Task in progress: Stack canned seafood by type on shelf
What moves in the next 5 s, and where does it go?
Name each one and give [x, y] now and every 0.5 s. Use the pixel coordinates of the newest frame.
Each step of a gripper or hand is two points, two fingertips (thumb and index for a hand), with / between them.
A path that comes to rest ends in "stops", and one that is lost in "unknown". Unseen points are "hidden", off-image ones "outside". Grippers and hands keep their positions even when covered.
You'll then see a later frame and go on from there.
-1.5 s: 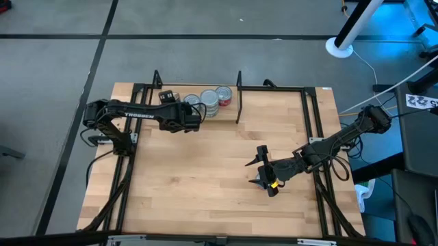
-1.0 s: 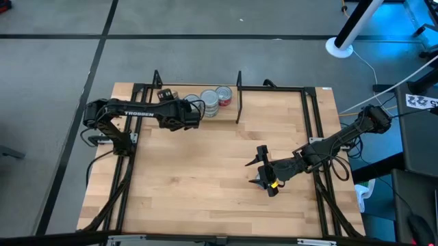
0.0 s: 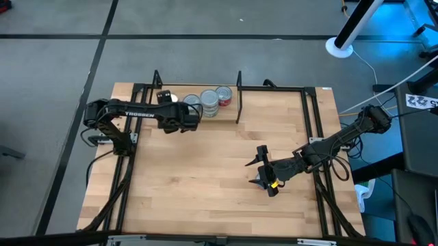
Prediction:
robot's left gripper: [165, 99]/[167, 111] [161, 98]/[164, 110] [158, 100]/[161, 112] [167, 105]/[171, 117] [186, 129]/[193, 141] [231, 155]/[238, 164] [248, 171]/[256, 175] [248, 178]/[256, 178] [254, 175]/[262, 175] [253, 181]/[262, 181] [252, 180]/[261, 179]
robot's right gripper: [249, 181]/[246, 166] [249, 181]/[246, 166] [249, 181]/[246, 166] [258, 182]/[255, 167] [274, 181]/[272, 166] [282, 185]/[283, 171] [280, 189]/[284, 178] [276, 188]/[276, 174] stops

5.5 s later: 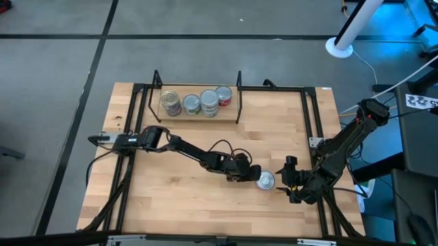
red-labelled can: [265, 180] [265, 179] [265, 179] [266, 178] [266, 177] [266, 177] [266, 179] [261, 181] [251, 166] [239, 141] [230, 116]
robot's left gripper: [253, 179]/[258, 179] [254, 177]/[256, 177] [256, 176]/[256, 176] [256, 176]/[256, 176] [256, 175]/[256, 175] [256, 174]/[257, 174] [256, 175]/[257, 175] [257, 167]/[257, 167] [242, 133]/[242, 133] [229, 101]/[229, 101] [225, 89]/[225, 89]
robot's right gripper: [277, 188]/[276, 174] [277, 188]/[276, 174] [277, 188]/[276, 175] [278, 188]/[274, 175] [274, 186]/[270, 175] [274, 185]/[269, 175] [269, 181]/[267, 175] [266, 186]/[264, 182] [251, 172]/[250, 167] [236, 144]/[236, 139] [233, 120]/[232, 115]

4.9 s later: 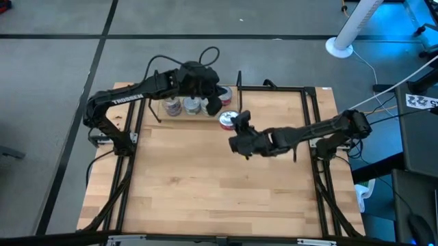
red-labelled can: [229, 120] [230, 104] [228, 93] [226, 93] [226, 95] [226, 96] [226, 96] [223, 90] [226, 77] stops
hand on the left: outside outside outside outside outside outside outside outside [190, 245]/[188, 238] [197, 241]/[194, 235] [194, 240]/[196, 230]
robot's left gripper: [227, 92]/[227, 92] [224, 88]/[224, 88] [223, 80]/[223, 90] [220, 83]/[219, 97] [222, 88]/[219, 101] [222, 88]/[220, 98] [222, 91]/[220, 97] [220, 87]/[218, 94] [220, 73]/[219, 80] [225, 80]/[223, 86] [224, 78]/[221, 84]
robot's right gripper: [233, 124]/[232, 119] [235, 108]/[234, 102] [233, 96]/[234, 91] [227, 97]/[228, 91] [226, 98]/[227, 91] [226, 98]/[227, 92] [226, 98]/[227, 91] [229, 97]/[232, 85] [237, 101]/[241, 86] [252, 122]/[254, 107] [252, 118]/[254, 103]

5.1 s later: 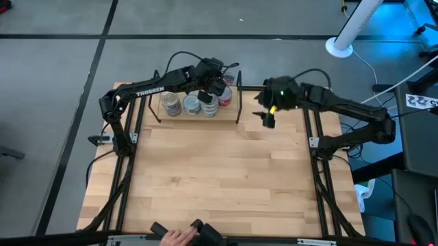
red-labelled can: [227, 79] [222, 77] [220, 77] [218, 77] [218, 79] [219, 84] [221, 87] [223, 88] stops
hand on the left: [192, 240]/[196, 229] [187, 233]/[194, 221] [188, 226]/[197, 217] [186, 219]/[196, 210] [188, 216]/[200, 209] [193, 215]/[206, 212] [195, 217]/[209, 215] stops
robot's left gripper: [223, 77]/[221, 83] [220, 73]/[217, 78] [219, 73]/[215, 78] [217, 74]/[212, 78] [218, 80]/[213, 83] [219, 83]/[215, 86] [221, 86]/[216, 88] stops
robot's right gripper: [253, 114]/[254, 100] [254, 101]/[257, 92] [254, 105]/[257, 98] [249, 104]/[253, 97] [245, 102]/[249, 95] [243, 99]/[249, 92] stops

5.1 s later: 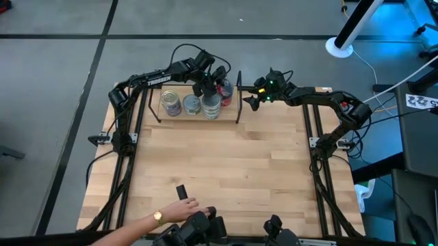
hand on the left: [196, 217]/[209, 211] [191, 217]/[199, 208] [186, 219]/[179, 187] [187, 218]/[178, 185] [187, 218]/[179, 189] [188, 217]/[184, 205] [187, 218]/[183, 208] [187, 219]/[183, 210] [187, 218]/[187, 208] [188, 217]/[193, 206] [188, 216]/[198, 203]
hand on the right: outside [209, 236]/[214, 222] [201, 226]/[194, 207] [201, 226]/[194, 208] [202, 226]/[194, 208] [202, 226]/[195, 208] [201, 225]/[194, 208] [201, 225]/[193, 210] [201, 225]/[197, 208] [201, 223]/[202, 206] [201, 222]/[208, 204]

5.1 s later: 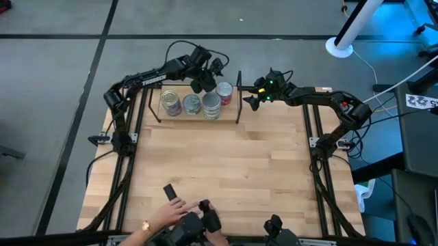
hand on the left: [188, 215]/[199, 203] [177, 226]/[180, 219] outside outside outside outside outside outside outside outside outside
robot's left gripper: [223, 77]/[216, 84] [210, 57]/[206, 68] [189, 85]/[189, 92] [175, 106]/[175, 107] [163, 114]/[163, 115] [169, 121]/[170, 123] [168, 123]/[168, 125] [168, 123]/[168, 125] [167, 118]/[168, 119] [169, 120]/[169, 121] [173, 124]/[174, 125]
robot's right gripper: [244, 99]/[249, 92] [244, 99]/[249, 92] [244, 98]/[249, 91] [243, 101]/[246, 94] [263, 103]/[263, 92] [282, 122]/[280, 110] [295, 136]/[290, 123] [285, 136]/[282, 125] [277, 140]/[275, 128] [274, 144]/[274, 132] [274, 146]/[273, 133]

